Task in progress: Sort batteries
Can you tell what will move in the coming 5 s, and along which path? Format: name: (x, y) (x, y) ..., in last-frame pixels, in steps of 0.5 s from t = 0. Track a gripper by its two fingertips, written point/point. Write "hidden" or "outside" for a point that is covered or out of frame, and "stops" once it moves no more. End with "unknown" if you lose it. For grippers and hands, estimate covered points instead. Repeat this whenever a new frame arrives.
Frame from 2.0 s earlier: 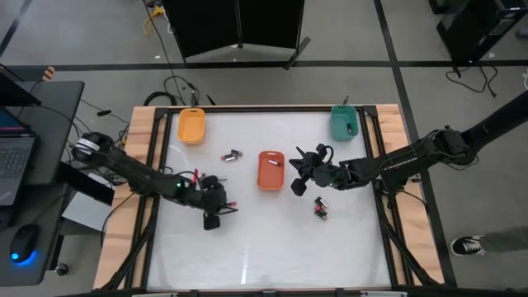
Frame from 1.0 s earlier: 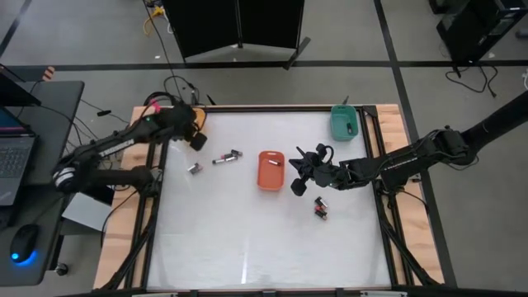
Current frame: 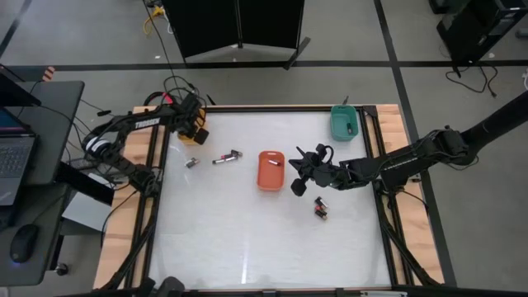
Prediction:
robot's left gripper: (190, 132)/(192, 133) (190, 131)/(193, 133) (188, 125)/(192, 128) (194, 125)/(196, 127) (211, 143)/(211, 144) (218, 162)/(218, 163) (214, 163)/(216, 169) (216, 156)/(220, 164) (217, 157)/(220, 165) (217, 167)/(218, 169) (230, 166)/(231, 168)
robot's right gripper: (289, 162)/(289, 161) (289, 162)/(289, 162) (289, 163)/(289, 162) (289, 163)/(289, 163) (288, 167)/(288, 166) (275, 177)/(275, 176) (277, 175)/(277, 175) stops

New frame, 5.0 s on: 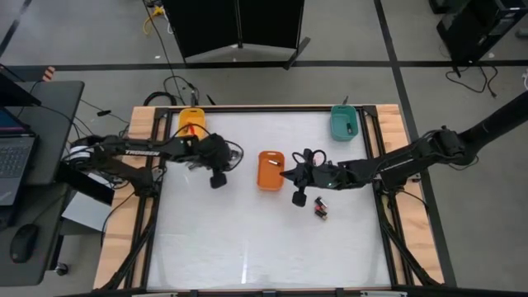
robot's left gripper: (230, 166)/(231, 168) (263, 166)/(263, 168) (268, 173)/(267, 175) (268, 174)/(267, 176) (270, 170)/(270, 176) (271, 166)/(271, 167) (248, 162)/(248, 162) (244, 161)/(244, 162) stops
robot's right gripper: (281, 174)/(281, 174) (297, 166)/(298, 166) (299, 167)/(299, 167) (299, 166)/(299, 166) (299, 165)/(299, 165) (304, 174)/(305, 172) (311, 204)/(312, 203) (320, 223)/(323, 219) stops

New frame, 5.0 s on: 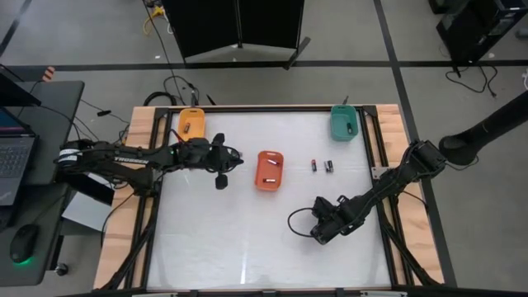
robot's right gripper: (324, 222)/(326, 219) (323, 230)/(324, 228) (319, 201)/(321, 198) (318, 153)/(319, 150) (326, 124)/(328, 122) (333, 114)/(336, 113) (338, 111)/(340, 110) (341, 116)/(343, 115) (338, 128)/(340, 127) (336, 128)/(340, 127) (328, 122)/(328, 122)

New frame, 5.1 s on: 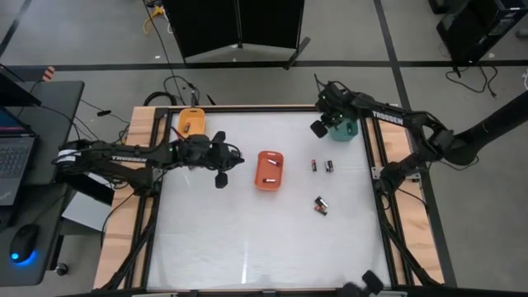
robot's left gripper: (244, 160)/(244, 161) (241, 161)/(241, 162) (232, 162)/(232, 163) (227, 166)/(227, 166) (223, 171)/(223, 172) (209, 171)/(210, 173) (213, 164)/(215, 170) (217, 159)/(219, 164) (223, 156)/(225, 163) (223, 151)/(225, 159) (224, 156)/(225, 159)
robot's right gripper: (322, 122)/(323, 122) (298, 132)/(298, 132) (287, 152)/(287, 151) (273, 164)/(273, 164) stops

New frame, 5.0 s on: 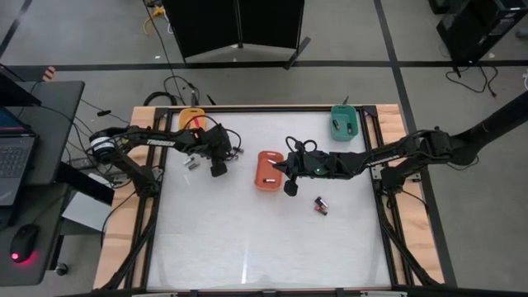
robot's left gripper: (224, 156)/(225, 159) (219, 148)/(219, 150) (207, 126)/(208, 128) (190, 117)/(192, 118) (190, 128)/(192, 129) (190, 129)/(192, 130) (189, 129)/(192, 131) (188, 129)/(193, 132) (189, 125)/(194, 129) (194, 112)/(196, 113) (213, 127)/(214, 129)
robot's right gripper: (273, 167)/(273, 166) (273, 168)/(273, 167) (273, 168)/(273, 168) (273, 168)/(273, 168) (273, 168)/(273, 168) (273, 168)/(273, 168) (273, 168)/(273, 168) (273, 168)/(273, 168) (273, 168)/(273, 168) (271, 168)/(271, 167) (263, 174)/(263, 174)

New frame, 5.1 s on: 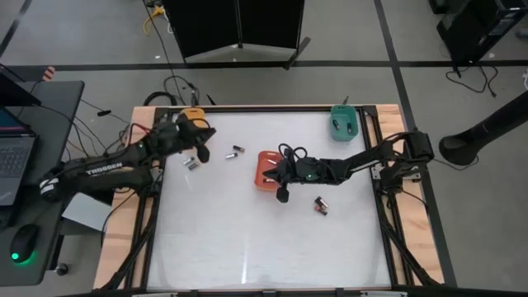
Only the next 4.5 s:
robot's left gripper: (215, 129)/(216, 131) (220, 141)/(221, 143) (220, 146)/(220, 147) (219, 152)/(219, 152) (214, 158)/(214, 159) (215, 159)/(217, 164) (222, 161)/(224, 167) (223, 153)/(228, 162) (225, 153)/(230, 162) (228, 157)/(230, 163)

